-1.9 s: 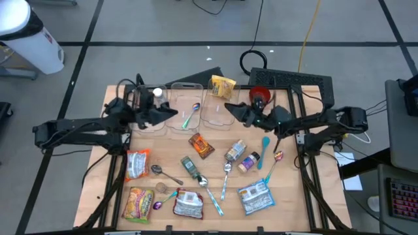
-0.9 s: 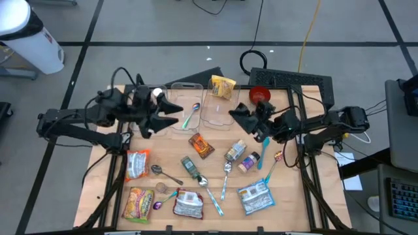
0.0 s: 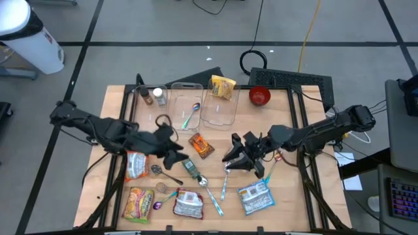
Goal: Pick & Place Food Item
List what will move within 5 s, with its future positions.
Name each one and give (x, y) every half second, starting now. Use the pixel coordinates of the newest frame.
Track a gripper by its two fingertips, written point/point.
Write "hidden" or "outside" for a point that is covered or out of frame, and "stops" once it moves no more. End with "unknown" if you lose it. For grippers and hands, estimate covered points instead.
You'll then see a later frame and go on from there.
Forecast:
dark metal spoon: (165, 174) (165, 174) (165, 174) (165, 174) (165, 174) (165, 174) (165, 174) (167, 170) (171, 159) (175, 147) (188, 141)
green spice bottle: (190, 167) (190, 167) (190, 167) (190, 167) (190, 167) (190, 167) (190, 167) (191, 164) (195, 158) (198, 151) (200, 148)
small orange-brown snack packet: (201, 146) (201, 146) (201, 146) (201, 146) (201, 146) (201, 146) (201, 146) (202, 145) (205, 143) (207, 141) (208, 140)
robot's left gripper: (184, 149)/(189, 157) (169, 163)/(177, 171) (157, 167)/(166, 175) (148, 167)/(158, 174) (147, 164)/(157, 171) (147, 164)/(156, 171) (149, 168)/(158, 174) (151, 171)/(155, 173) (147, 168)/(147, 168) (151, 155)/(151, 156) (181, 143)/(181, 143)
robot's right gripper: (226, 167)/(223, 161) (226, 170)/(222, 164) (226, 171)/(223, 165) (226, 171)/(223, 165) (226, 171)/(223, 166) (225, 169)/(222, 164) (224, 168)/(222, 163) (224, 168)/(222, 163) (224, 168)/(222, 163) (224, 168)/(222, 162) (221, 158)/(219, 152)

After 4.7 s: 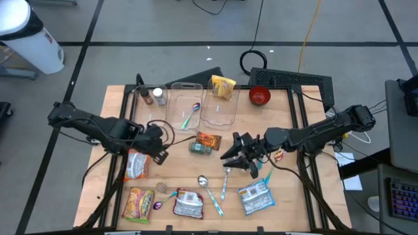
dark metal spoon: (177, 143) (196, 139) (215, 135) (222, 132) (221, 130) (221, 129) (223, 130) (223, 131) (222, 132) stops
robot's left gripper: (162, 150)/(162, 150) (190, 142)/(190, 142) (210, 145)/(210, 145) (216, 143)/(216, 143) (217, 142)/(217, 142) (217, 141)/(217, 141) (217, 141)/(217, 143) (217, 140)/(218, 144) (215, 135)/(218, 143) (216, 132)/(218, 140) (217, 123)/(220, 132)
robot's right gripper: (223, 165)/(221, 159) (220, 152)/(219, 143) (220, 143)/(219, 133) (219, 142)/(219, 134) (219, 139)/(219, 137) (219, 136)/(219, 136) (219, 136)/(219, 136) (218, 135)/(218, 135) (218, 136)/(218, 136) (219, 137)/(219, 137) (220, 140)/(220, 140)

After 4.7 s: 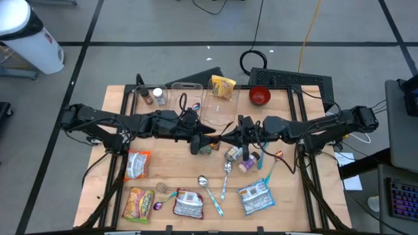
dark metal spoon: (222, 134) (222, 135) (221, 136) (221, 138) (221, 138) (221, 137) (212, 132) (201, 125) (189, 118) (179, 107) (180, 109)
robot's left gripper: (216, 130)/(219, 138) (214, 116)/(218, 126) (218, 119)/(221, 129) (222, 114)/(225, 126) (227, 123)/(229, 135) (225, 125)/(227, 130) (226, 126)/(226, 126) (221, 128)/(221, 128) (197, 104)/(198, 104) (186, 86)/(186, 86) (188, 97)/(188, 97)
robot's right gripper: (219, 138)/(219, 138) (221, 141)/(221, 141) (223, 143)/(223, 143) (223, 143)/(223, 143) (223, 142)/(223, 142) (223, 142)/(223, 142) (223, 143)/(223, 142) (222, 142)/(223, 137) (221, 138)/(222, 131) (221, 129)/(223, 124) (223, 126)/(225, 121)

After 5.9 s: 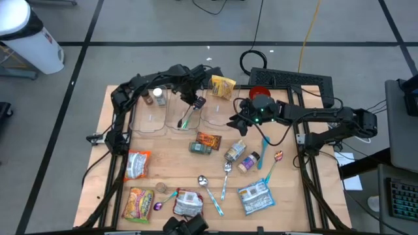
robot's left gripper: (191, 106)/(191, 106) (192, 103)/(193, 103) (194, 102)/(195, 102) (192, 103)/(196, 106) (187, 95)/(191, 98) (157, 89)/(158, 95) (137, 98)/(138, 104) (165, 101)/(164, 104) (178, 96)/(177, 99) (191, 118)/(189, 122) (207, 128)/(206, 134)
robot's right gripper: (226, 124)/(229, 119) (227, 124)/(229, 119) (227, 124)/(229, 119) (227, 124)/(229, 119) (227, 119)/(230, 114) (223, 110)/(226, 106) (222, 108)/(226, 105) (216, 111)/(220, 108) (215, 109)/(218, 106) (214, 111)/(216, 107) (216, 122)/(216, 116)

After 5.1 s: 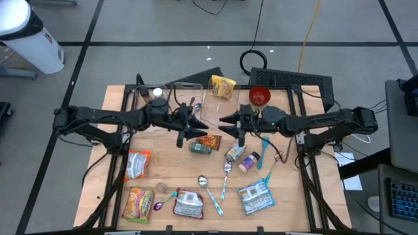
teal plastic spoon: (263, 151) (263, 151) (263, 151) (263, 151) (263, 151) (263, 150) (265, 149) (258, 144) (252, 120) (243, 106) (230, 112)
robot's left gripper: (209, 128)/(208, 134) (210, 118)/(210, 123) (209, 117)/(209, 122) (209, 121)/(208, 126) (209, 121)/(208, 126) (209, 121)/(208, 126) (208, 122)/(208, 127) (208, 122)/(208, 127) (209, 117)/(208, 122) (211, 112)/(211, 117) (226, 122)/(225, 128)
robot's right gripper: (218, 127)/(219, 120) (243, 131)/(247, 125) (267, 139)/(275, 136) (263, 145)/(271, 146) (261, 145)/(269, 147) (264, 143)/(270, 143) (264, 145)/(265, 145) (257, 141)/(259, 141) (251, 114)/(252, 114) (242, 103)/(242, 103) (228, 108)/(229, 108)

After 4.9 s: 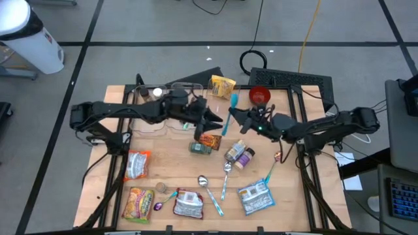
teal plastic spoon: (230, 112) (231, 110) (231, 108) (231, 107) (231, 106) (231, 108) (218, 92) (203, 79) (181, 77) (185, 93) (191, 105)
robot's left gripper: (223, 121)/(223, 126) (229, 119)/(230, 125) (228, 115)/(230, 120) (229, 119)/(229, 120) (229, 118)/(229, 119) (229, 119)/(229, 120) (227, 111)/(227, 111) (200, 90)/(200, 90) (175, 92)/(175, 92) (181, 105)/(182, 105) (185, 116)/(185, 116)
robot's right gripper: (229, 109)/(229, 108) (228, 107)/(229, 106) (229, 104)/(229, 104) (229, 104)/(229, 104) (229, 105)/(229, 104) (227, 107)/(229, 105) (227, 107)/(230, 103) (238, 97)/(241, 92) (241, 95)/(246, 90) (239, 99)/(243, 95) (238, 100)/(243, 97)

